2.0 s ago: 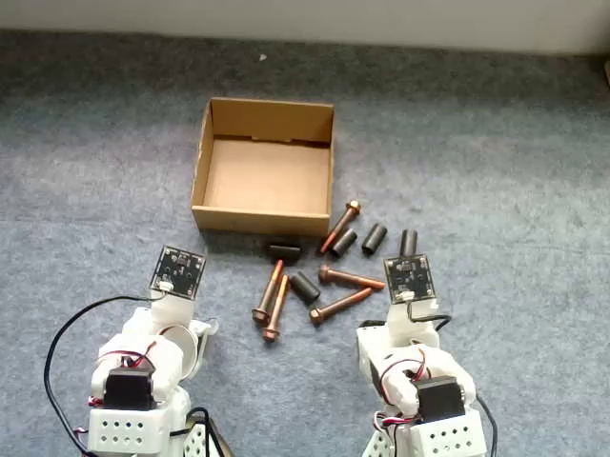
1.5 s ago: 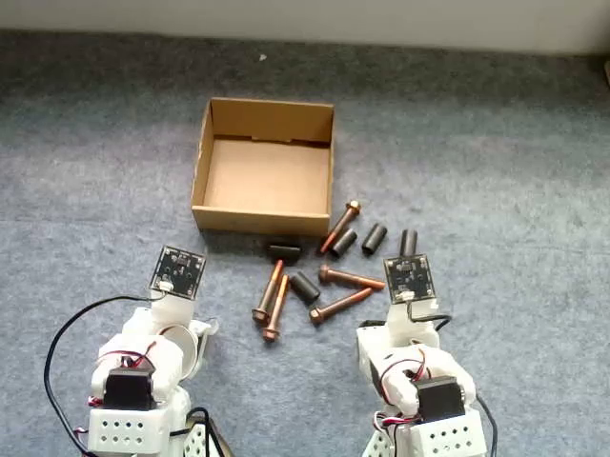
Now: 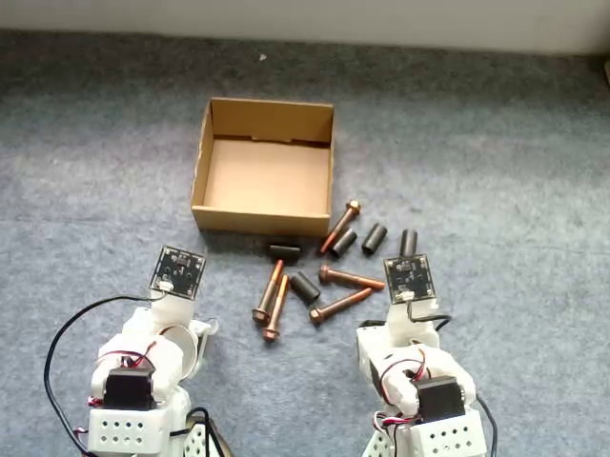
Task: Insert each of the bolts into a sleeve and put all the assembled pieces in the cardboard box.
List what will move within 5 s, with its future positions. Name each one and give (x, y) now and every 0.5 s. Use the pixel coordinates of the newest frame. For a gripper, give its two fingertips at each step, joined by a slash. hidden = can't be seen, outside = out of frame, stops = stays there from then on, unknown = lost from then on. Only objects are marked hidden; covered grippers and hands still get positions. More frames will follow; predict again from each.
left gripper: (175, 326)/(185, 328) (175, 326)/(185, 328) (175, 326)/(185, 328) (175, 326)/(185, 328) (175, 326)/(185, 328) (175, 326)/(185, 328) (175, 326)/(185, 328) (175, 326)/(185, 328) (175, 326)/(185, 328) (175, 326)/(185, 328) (188, 311)/(198, 314)
right gripper: (387, 328)/(397, 328) (387, 328)/(397, 328) (387, 328)/(397, 328) (388, 329)/(398, 328) (391, 317)/(402, 316) (396, 284)/(412, 284) (401, 254)/(427, 256) (394, 247)/(418, 248) (398, 247)/(418, 248) (409, 251)/(426, 252) (427, 259)/(443, 261)

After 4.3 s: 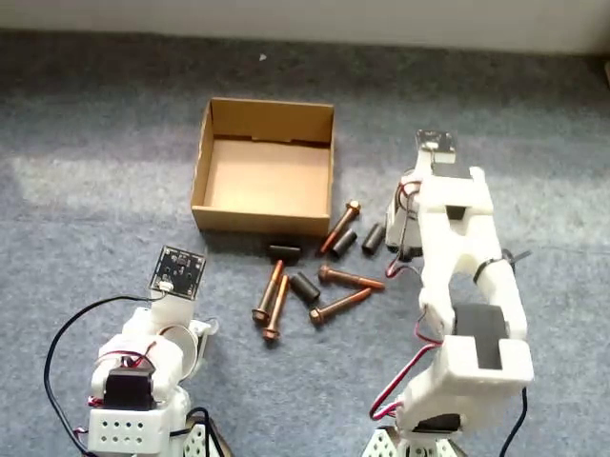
cardboard box: (265, 167) (265, 167) (265, 167) (265, 167) (265, 167) (264, 166) (263, 166) (259, 166) (255, 166) stops
left gripper: (175, 326)/(185, 328) (175, 326)/(185, 328) (208, 290)/(218, 294) (241, 255)/(250, 260) (284, 215)/(295, 223) (305, 212)/(321, 224) (326, 208)/(347, 225) (328, 211)/(351, 227) (325, 215)/(350, 229) (334, 219)/(348, 227) (340, 190)/(351, 197)
right gripper: (400, 247)/(417, 248) (423, 257)/(439, 259) (433, 261)/(449, 265) (444, 265)/(458, 271) (452, 268)/(466, 276) (454, 269)/(468, 277) stops

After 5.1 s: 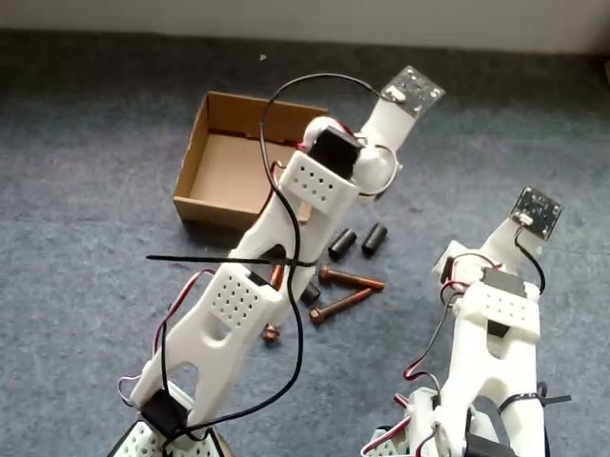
black sleeve: hidden hidden hidden (427, 236) (361, 219) (282, 259) (245, 284) (235, 268) (240, 257) (240, 257) (260, 256)
copper bolt: hidden hidden (343, 124) (270, 188) (218, 198) (197, 201) (195, 209) (217, 216) (232, 230) (238, 246) (259, 251)
left gripper: (341, 183)/(352, 189) (345, 131)/(357, 139) (335, 113)/(352, 123) (267, 174)/(285, 184) (212, 185)/(234, 191) (188, 190)/(211, 192) (186, 198)/(209, 197) (207, 206)/(230, 205) (221, 218)/(244, 219) (225, 228)/(257, 233) (218, 220)/(268, 241)
right gripper: (457, 270)/(471, 278) (457, 270)/(471, 278) (454, 268)/(468, 276) (415, 232)/(436, 243) (349, 220)/(372, 223) (270, 264)/(293, 255) (234, 288)/(254, 274) (226, 277)/(243, 252) (233, 267)/(253, 246) (234, 268)/(255, 247) (252, 264)/(270, 240)

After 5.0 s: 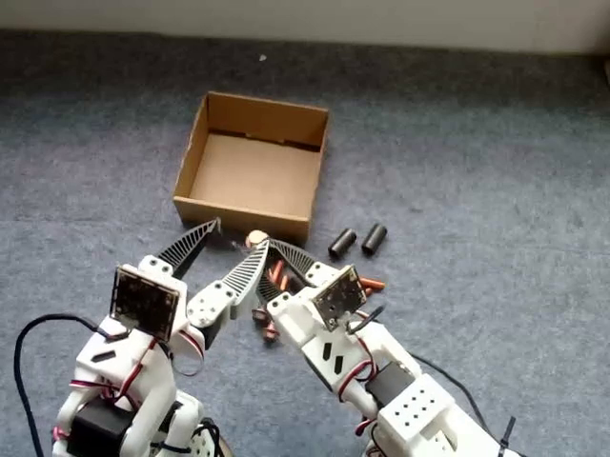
black sleeve: (260, 256) (312, 246) (326, 213) (303, 165) hidden (309, 183) stops
copper bolt: (259, 251) (312, 245) (326, 213) (303, 166) (299, 163) (307, 176) stops
left gripper: (218, 220)/(268, 241) (188, 226)/(215, 233) (162, 247)/(176, 248) (153, 260)/(164, 261) stops
right gripper: (252, 264)/(270, 240) (300, 248)/(323, 241) (312, 214)/(337, 214) (291, 167)/(315, 166) (282, 157)/(312, 156) (304, 203)/(336, 198) (305, 268)/(331, 256) (298, 294)/(321, 277) (299, 293)/(320, 278) (298, 293)/(317, 280) (297, 293)/(313, 283)

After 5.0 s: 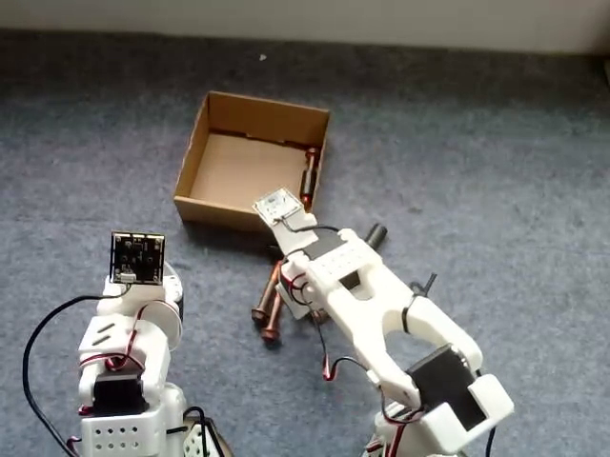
black sleeve: hidden (320, 250) (395, 240) (402, 242) stops
copper bolt: (269, 291) (269, 291) (269, 291) (269, 291) (269, 291) (269, 290) (268, 288) (265, 286) (260, 282) (255, 277) (232, 265)
left gripper: (154, 261)/(166, 262) (154, 261)/(166, 262) (183, 268)/(194, 270) (222, 275)/(243, 288) (245, 281)/(268, 297) (255, 285)/(277, 299) (257, 284)/(279, 296) (248, 274)/(269, 285) (248, 271)/(265, 281) (250, 269)/(263, 278) (227, 260)/(239, 264)
right gripper: (297, 293)/(313, 283) (311, 255)/(331, 250) (381, 240)/(403, 248) (388, 241)/(409, 251) stops

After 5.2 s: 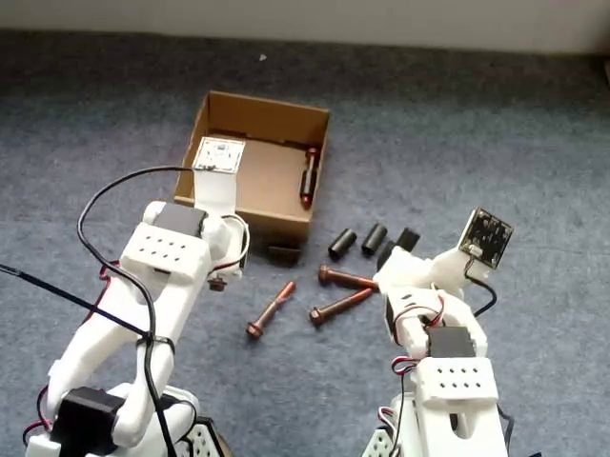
copper bolt: (220, 259) (205, 252) (190, 244) stops
left gripper: (214, 255)/(227, 257) (201, 252)/(210, 248) (188, 249)/(194, 239) (185, 251)/(195, 233) (185, 254)/(201, 228) (181, 242)/(212, 230) (172, 225)/(199, 252) (178, 220)/(194, 253) (185, 220)/(193, 254) (193, 221)/(193, 255) (194, 223)/(192, 257)

